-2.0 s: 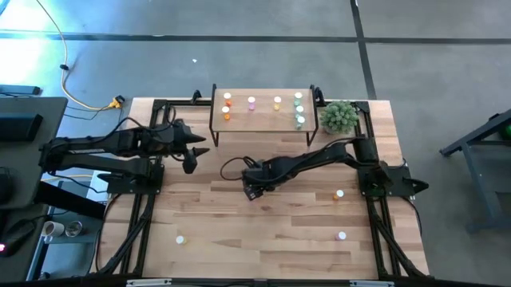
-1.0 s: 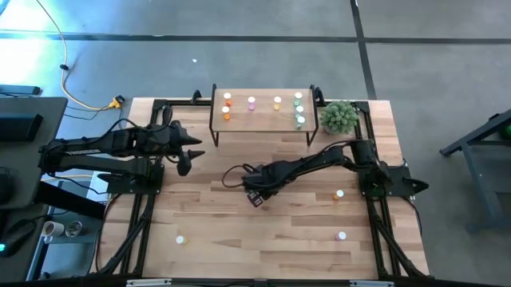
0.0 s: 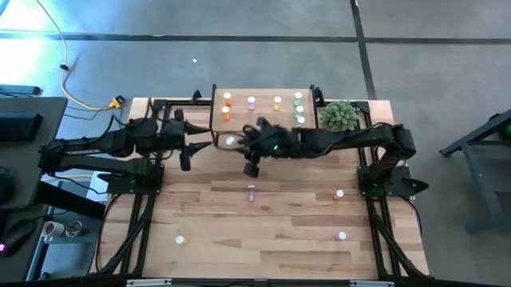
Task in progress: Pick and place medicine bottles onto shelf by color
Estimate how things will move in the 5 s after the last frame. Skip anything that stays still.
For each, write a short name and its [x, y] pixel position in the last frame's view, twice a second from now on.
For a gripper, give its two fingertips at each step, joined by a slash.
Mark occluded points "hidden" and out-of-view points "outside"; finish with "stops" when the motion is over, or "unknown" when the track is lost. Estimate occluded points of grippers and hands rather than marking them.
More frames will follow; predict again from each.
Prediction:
yellow bottle with white cap: [232, 143] [224, 132] [224, 126] [224, 125] [225, 124] [225, 124] [225, 120] [228, 125] [236, 131] [244, 136] [247, 137]
robot's left gripper: [210, 131]/[212, 142] [216, 121]/[218, 133] [225, 117]/[227, 130] [227, 114]/[230, 126] [228, 117]/[230, 123] [228, 118]/[230, 123] [226, 114]/[229, 119] [229, 122]/[232, 127] [241, 131]/[243, 135] [246, 134]/[248, 139] [247, 134]/[249, 139]
robot's right gripper: [235, 150]/[237, 145] [224, 133]/[225, 128] [225, 129]/[226, 124] [225, 129]/[226, 124] [226, 129]/[226, 123] [227, 129]/[227, 122] [239, 125]/[242, 112] [256, 107]/[259, 94] [252, 129]/[251, 117] [246, 141]/[244, 130] [246, 142]/[244, 130]

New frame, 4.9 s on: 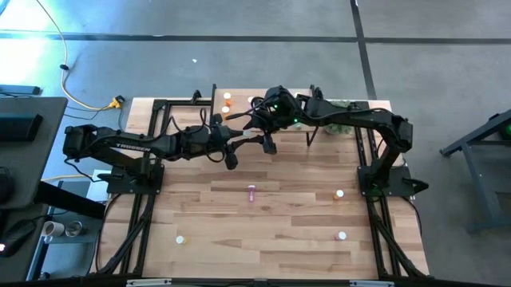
yellow bottle with white cap: [247, 137] [248, 136] [248, 136] [249, 134] [260, 116] [272, 112] [277, 112] stops
robot's right gripper: [246, 142]/[244, 130] [245, 141]/[244, 131] [245, 139]/[244, 133] [246, 136]/[245, 130] [256, 118]/[257, 112] [270, 110]/[271, 104] [273, 115]/[275, 111] [273, 116]/[275, 111] [274, 114]/[276, 109] [273, 118]/[277, 110] [272, 113]/[276, 104]

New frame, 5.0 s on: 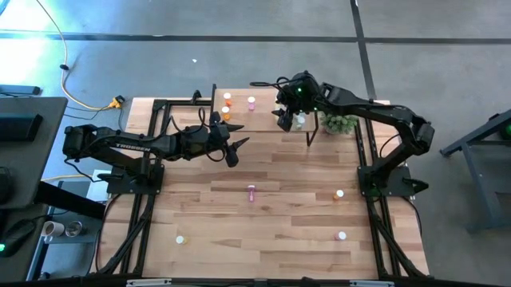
yellow bottle with white cap: [181, 240] [181, 240] [181, 240] [181, 240] [181, 240] [181, 240] [181, 240] [184, 239] [195, 232] stops
robot's left gripper: [244, 127]/[249, 138] [244, 127]/[249, 138] [229, 137]/[233, 148] [216, 171]/[218, 182] [198, 208]/[196, 220] [180, 228]/[179, 239] [178, 232]/[177, 243] [179, 231]/[179, 243] [180, 234]/[180, 245] [194, 221]/[195, 233] [199, 221]/[194, 231]
robot's right gripper: [272, 113]/[276, 104] [280, 105]/[283, 96] [278, 117]/[281, 107] [272, 145]/[274, 134] [271, 157]/[274, 146] [269, 169]/[272, 158] stops

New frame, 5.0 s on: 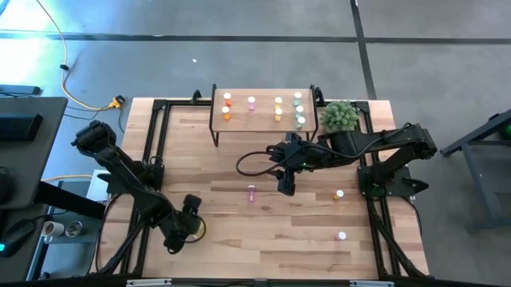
yellow bottle with white cap: [197, 230] [197, 230] [197, 230] hidden hidden hidden hidden hidden hidden hidden [209, 221]
robot's left gripper: [199, 221]/[194, 231] [209, 217]/[200, 222] [206, 221]/[197, 224] [206, 221]/[196, 222] [203, 228]/[193, 226] [201, 228]/[192, 227] [207, 222]/[198, 221] [205, 223]/[196, 222] [203, 225]/[196, 223] [202, 224]/[197, 223] [208, 215]/[205, 219]

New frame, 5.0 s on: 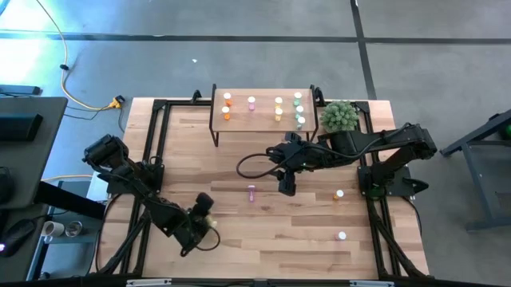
yellow bottle with white cap: [209, 221] [227, 211] [245, 200] [255, 188] [261, 180] [262, 176] [263, 175] [263, 175] [263, 175] [264, 173] [278, 151]
robot's left gripper: [208, 215]/[205, 219] [224, 207]/[225, 212] [243, 197]/[245, 202] [258, 186]/[260, 191] [263, 178]/[265, 183] [264, 170]/[266, 175] [265, 168]/[267, 173] [266, 166]/[269, 172] [266, 166]/[268, 171] [265, 164]/[269, 173] [258, 157]/[264, 169]
robot's right gripper: [268, 173]/[270, 161] [269, 173]/[270, 161] [271, 186]/[272, 173] [277, 199]/[276, 186] [270, 187]/[270, 174] [261, 177]/[260, 164] [261, 176]/[261, 164] [262, 175]/[261, 166] [262, 174]/[262, 167] [263, 174]/[263, 167] [268, 161]/[269, 153]

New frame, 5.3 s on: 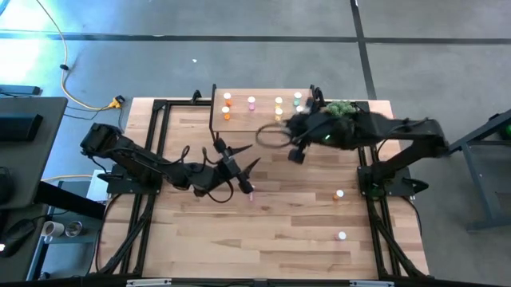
yellow bottle with white cap: [287, 134] [284, 126] [280, 117] [279, 120] stops
robot's left gripper: [253, 146]/[260, 158] [236, 124]/[245, 135] [234, 116]/[241, 126] [235, 111]/[241, 121] stops
robot's right gripper: [279, 132]/[281, 125] [289, 105]/[293, 99] [277, 118]/[280, 112] [275, 123]/[277, 118] [274, 124]/[276, 119] [274, 124]/[276, 119] [274, 124]/[276, 119] [274, 124]/[276, 119] [274, 123]/[278, 116] stops

